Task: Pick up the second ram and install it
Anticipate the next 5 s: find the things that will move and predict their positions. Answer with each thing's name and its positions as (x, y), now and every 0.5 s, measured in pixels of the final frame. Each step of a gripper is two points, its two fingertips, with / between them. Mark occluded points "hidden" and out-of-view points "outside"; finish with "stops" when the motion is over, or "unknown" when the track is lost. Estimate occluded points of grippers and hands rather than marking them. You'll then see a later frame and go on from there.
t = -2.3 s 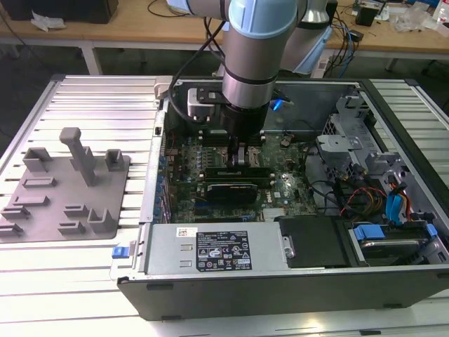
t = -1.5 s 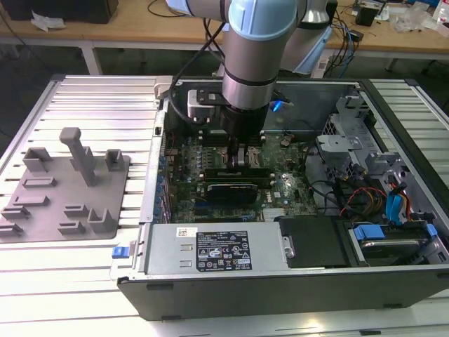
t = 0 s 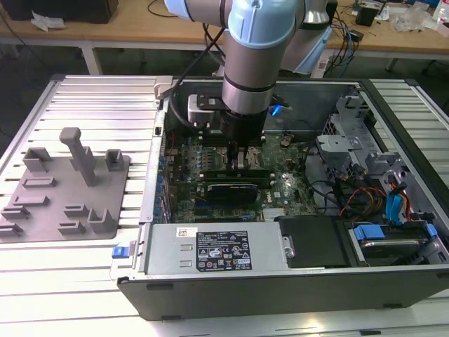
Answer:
gripper: (229, 182)/(229, 182) (229, 177)/(230, 180) (231, 171)/(231, 174) (233, 164)/(233, 167) (237, 164)/(237, 167) (237, 165)/(238, 167) (238, 166)/(238, 166) (238, 166)/(238, 166) (239, 166)/(239, 166) (240, 166)/(240, 166) (245, 166)/(245, 166)

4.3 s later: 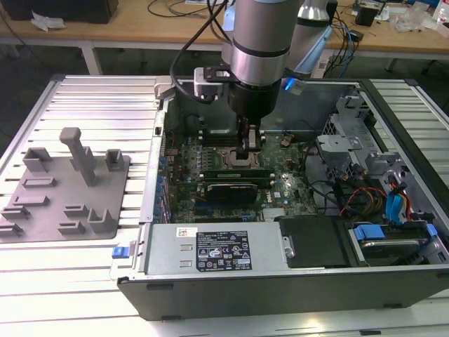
gripper: (239, 166)/(239, 166) (242, 166)/(242, 166) (250, 166)/(250, 166) (263, 168)/(263, 168) (263, 169)/(263, 169) (264, 170)/(264, 170) (264, 171)/(264, 171) (264, 172)/(264, 172) (266, 174)/(266, 174) (266, 176)/(266, 176) (265, 178)/(265, 178)

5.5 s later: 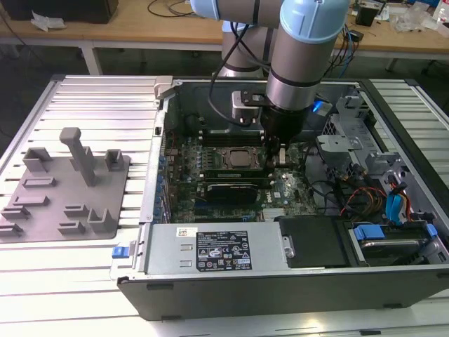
gripper: (265, 179)/(265, 179) (265, 178)/(265, 178) (267, 170)/(267, 170) (267, 170)/(267, 170) (263, 170)/(263, 170) (257, 171)/(257, 171) (243, 171)/(243, 171) (231, 171)/(231, 171) (224, 172)/(224, 172) (223, 172)/(223, 172) (223, 177)/(223, 177)

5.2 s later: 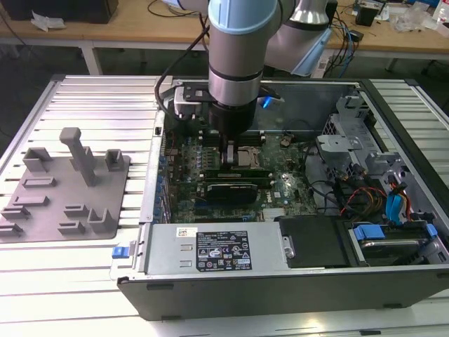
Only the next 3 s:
gripper: (223, 177)/(223, 177) (222, 178)/(222, 178) (222, 179)/(222, 179) (222, 180)/(222, 180) (223, 171)/(223, 171) (224, 162)/(224, 162) (230, 161)/(230, 161)

